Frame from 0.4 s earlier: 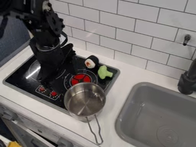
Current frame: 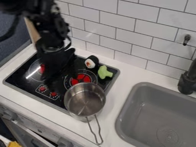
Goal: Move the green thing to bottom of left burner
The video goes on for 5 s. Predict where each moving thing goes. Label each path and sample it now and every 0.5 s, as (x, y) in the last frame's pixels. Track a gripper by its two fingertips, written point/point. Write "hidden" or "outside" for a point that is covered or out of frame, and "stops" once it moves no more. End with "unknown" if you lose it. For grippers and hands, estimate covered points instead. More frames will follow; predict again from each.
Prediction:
green toy broccoli: (105, 72) (105, 72) (105, 72) (106, 72) (107, 72) (109, 70) (85, 61) (55, 51) (39, 64) (35, 76) (35, 79)
black robot gripper: (58, 93)/(75, 77) (75, 85)/(91, 70) (92, 76)/(106, 63) (100, 75)/(112, 64) (101, 79)/(113, 69) (103, 78)/(114, 67) (79, 70)/(90, 58) (50, 60)/(60, 48) (34, 74)/(44, 60) (31, 86)/(40, 72) (31, 89)/(40, 76)

